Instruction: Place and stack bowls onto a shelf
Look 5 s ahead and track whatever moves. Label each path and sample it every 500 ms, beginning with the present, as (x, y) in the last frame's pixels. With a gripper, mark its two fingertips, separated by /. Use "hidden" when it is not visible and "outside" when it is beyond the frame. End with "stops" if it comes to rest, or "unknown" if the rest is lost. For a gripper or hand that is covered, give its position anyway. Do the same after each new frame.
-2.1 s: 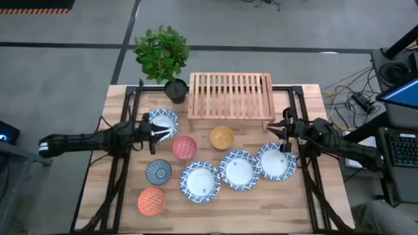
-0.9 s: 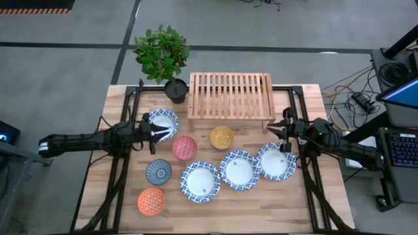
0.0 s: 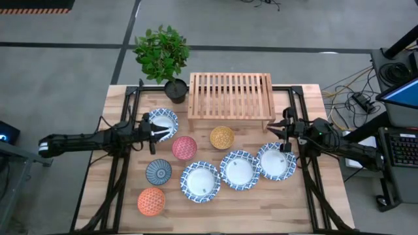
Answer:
robot's left gripper: (169, 129)/(169, 132) (169, 129)/(169, 132) (169, 129)/(169, 132) (169, 129)/(169, 132) (169, 129)/(170, 131) (166, 133)/(165, 135) (159, 154)/(157, 157) (166, 155)/(164, 159) (177, 167)/(175, 170) (175, 154)/(174, 157) (177, 154)/(176, 158)
robot's right gripper: (265, 128)/(265, 126) (265, 128)/(265, 126) (265, 128)/(265, 126) (265, 128)/(265, 126) (266, 119)/(267, 117) (267, 117)/(268, 115) (273, 114)/(273, 113) (264, 107)/(264, 105) (249, 101)/(249, 99) (239, 120)/(240, 119) (242, 160)/(242, 159)

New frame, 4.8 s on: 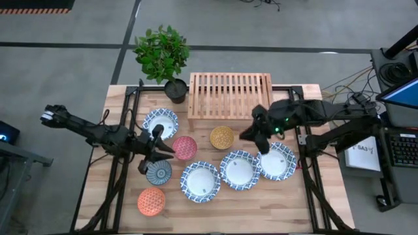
blue and white patterned bowl: (240, 170) (240, 170) (240, 170) (240, 170) (240, 170) (239, 173) (238, 176) (224, 158) (210, 131) (211, 112) (211, 96)
robot's right gripper: (239, 141)/(239, 139) (244, 178)/(244, 176) (244, 189)/(244, 187) (243, 193)/(243, 185) (242, 196)/(242, 186) (240, 192)/(240, 191) (241, 194)/(241, 194) (228, 184)/(228, 184) (221, 129)/(221, 129) (221, 112)/(221, 112) (217, 115)/(217, 115)

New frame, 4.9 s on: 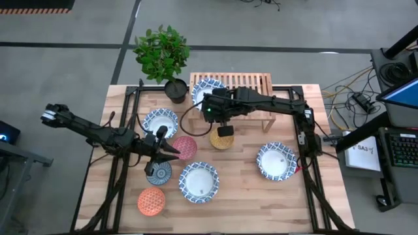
robot's left gripper: (180, 154)/(179, 157) (180, 153)/(179, 156) (180, 150)/(179, 154) (181, 152)/(181, 154) (164, 147)/(166, 148) (160, 141)/(162, 142) (160, 134)/(162, 136) (161, 135)/(165, 140) (160, 136)/(163, 141) stops
robot's right gripper: (217, 115)/(217, 114) (216, 116)/(215, 112) (220, 117)/(220, 110) (229, 129)/(229, 122) (235, 154)/(233, 146) (239, 160)/(237, 154) (237, 160)/(236, 153) stops

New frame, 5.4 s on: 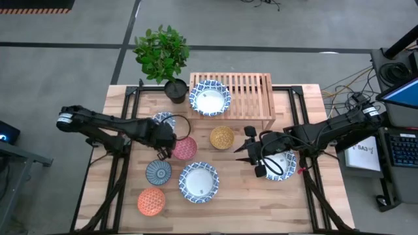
blue and white patterned bowl: (160, 127) (185, 126) (200, 114) (211, 99) (211, 92) (211, 95) stops
robot's left gripper: (161, 140)/(161, 140) (181, 142)/(181, 142) (195, 132)/(195, 132) (204, 114)/(204, 114) (203, 105)/(203, 105) (202, 103)/(203, 106) (200, 101)/(200, 108) (204, 108)/(204, 114) (202, 113)/(202, 113) (208, 111)/(208, 113) (207, 106)/(208, 115)
robot's right gripper: (235, 160)/(234, 153) (240, 160)/(238, 154) (249, 161)/(247, 155) (257, 158)/(255, 152) stops

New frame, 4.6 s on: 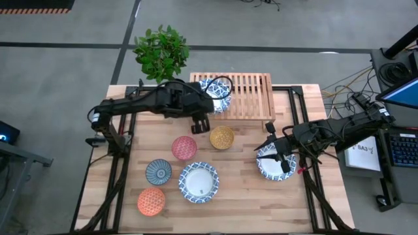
robot's left gripper: (206, 106)/(207, 110) (208, 106)/(208, 114) (208, 109)/(208, 110) (211, 108)/(211, 109) (209, 104)/(210, 113) (206, 112)/(208, 121) (200, 131)/(202, 138) (190, 129)/(192, 136) (185, 132)/(187, 138) (183, 133)/(185, 139) (179, 135)/(181, 141)
robot's right gripper: (257, 158)/(254, 152) (257, 158)/(254, 152) (257, 157)/(254, 151) (257, 157)/(254, 151) (257, 157)/(254, 151) (257, 157)/(254, 151) (256, 156)/(254, 150) (250, 157)/(248, 151) (239, 156)/(238, 150) (232, 157)/(232, 152) (225, 157)/(224, 152)

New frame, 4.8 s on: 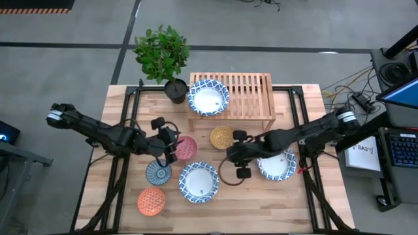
small yellow bowl: (222, 138) (222, 138) (222, 138) (223, 138) (223, 141) (225, 145) (230, 138) (241, 115) (251, 92) stops
robot's right gripper: (228, 160)/(228, 154) (222, 154)/(222, 148) (223, 154)/(223, 146) (222, 152)/(222, 148) (222, 152)/(222, 152) (224, 157)/(224, 157) (222, 162)/(222, 162) (235, 129)/(235, 129) (246, 105)/(246, 105) (247, 100)/(247, 100) (247, 101)/(247, 101)

